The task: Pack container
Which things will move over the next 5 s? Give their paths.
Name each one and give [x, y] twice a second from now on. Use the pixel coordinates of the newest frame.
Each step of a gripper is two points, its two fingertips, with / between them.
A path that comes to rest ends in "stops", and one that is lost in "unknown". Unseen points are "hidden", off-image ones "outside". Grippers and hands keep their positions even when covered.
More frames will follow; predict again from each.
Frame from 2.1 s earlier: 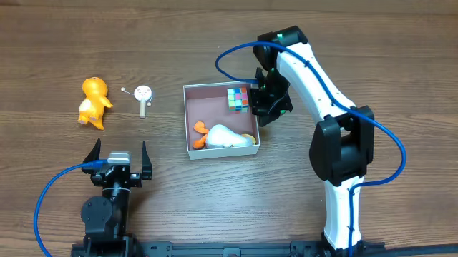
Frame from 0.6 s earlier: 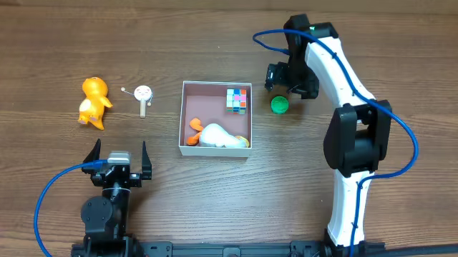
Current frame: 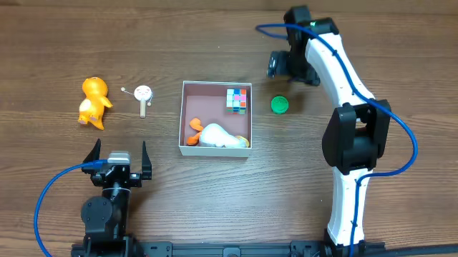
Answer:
orange dinosaur toy: [94, 102] [94, 102] [94, 102] [94, 102] [94, 102] [94, 102] [94, 102] [94, 102] [94, 102] [94, 103] [107, 82]
left gripper: [99, 139]/[144, 141] [99, 139]/[144, 141] [98, 139]/[143, 140] [65, 138]/[120, 138] [48, 106]/[81, 125] [54, 72]/[57, 107] [69, 69]/[70, 98] [90, 72]/[89, 100] [89, 80]/[89, 107] [88, 94]/[99, 104] [97, 79]/[117, 78]
right gripper: [275, 75]/[308, 83] [312, 52]/[346, 64] [322, 42]/[356, 56] [325, 38]/[359, 52] stops

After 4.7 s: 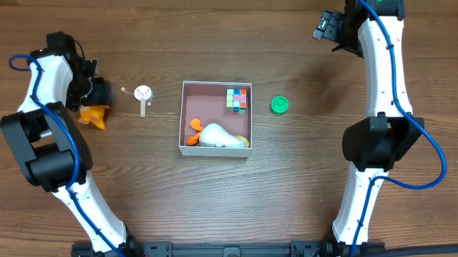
orange dinosaur toy: [94, 103] [116, 68] [167, 64] [197, 93] [196, 105] [197, 107] [197, 100] [198, 110] [198, 118] stops
left gripper: [85, 99]/[105, 99] [104, 65]/[125, 65] [155, 58]/[176, 60] [186, 86]/[207, 88] [186, 100]/[206, 100] [187, 102]/[207, 102] [187, 95]/[207, 97] [187, 103]/[209, 107] [185, 113]/[210, 118] [183, 121]/[210, 124] [182, 129]/[208, 132]

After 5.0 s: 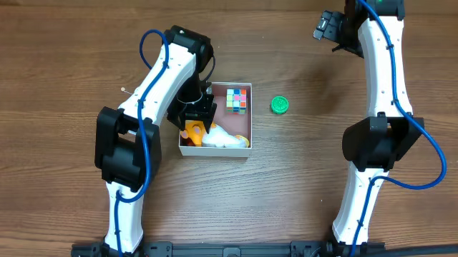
orange dinosaur toy: [198, 121] [198, 120] [199, 120] [200, 117] [200, 114] stops
left gripper: [182, 129]/[208, 132] [183, 125]/[209, 127] [187, 121]/[201, 125] [189, 117]/[198, 120] [187, 113]/[203, 117] [174, 91]/[196, 96] [132, 64]/[158, 67] [112, 98]/[146, 95] [117, 107]/[151, 107] [120, 107]/[151, 108] [123, 110]/[148, 110]

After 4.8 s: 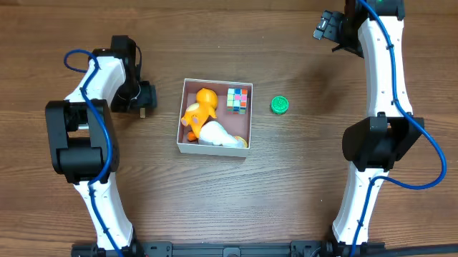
small white rattle drum: [142, 98] [140, 99] [139, 99] [138, 99] hidden hidden [231, 56] stops
left gripper: [122, 109]/[150, 109] [126, 111]/[145, 112] [130, 114]/[140, 114] [141, 106]/[150, 106] [172, 86]/[181, 87] [199, 70]/[209, 73] [210, 70]/[228, 75] [163, 43]/[189, 47] [141, 42]/[167, 44] stops
right gripper: [326, 37]/[359, 51] [326, 37]/[359, 51] [326, 37]/[359, 51] [326, 37]/[359, 51] [326, 37]/[359, 51] [326, 37]/[359, 51] [326, 37]/[359, 51] [322, 29]/[356, 44] [307, 25]/[341, 41] [285, 51]/[319, 64] [276, 82]/[310, 92]

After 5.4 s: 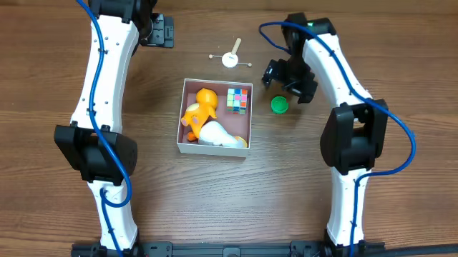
green round toy: [279, 105] [279, 105] [279, 105] [279, 106] [280, 107] [281, 86] [247, 101] [230, 109] [224, 113] [218, 116] [218, 116]
right gripper: [268, 86]/[300, 101] [268, 96]/[298, 115] [267, 96]/[296, 115] [270, 98]/[293, 113] [273, 100]/[290, 111] [273, 80]/[290, 89] [238, 97]/[257, 100] [223, 83]/[246, 85] [220, 49]/[249, 53] [217, 14]/[252, 21] [223, 29]/[252, 37]

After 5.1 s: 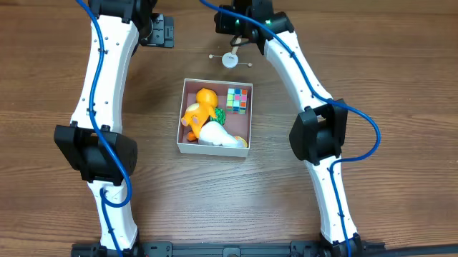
right gripper: [225, 32]/[252, 40] [228, 44]/[253, 51] [231, 48]/[254, 54] [235, 52]/[255, 58] [238, 56]/[256, 61] [232, 65]/[250, 69] [240, 66]/[256, 70] [251, 65]/[265, 70] [261, 60]/[273, 66] [254, 58]/[268, 63] [255, 59]/[268, 64]

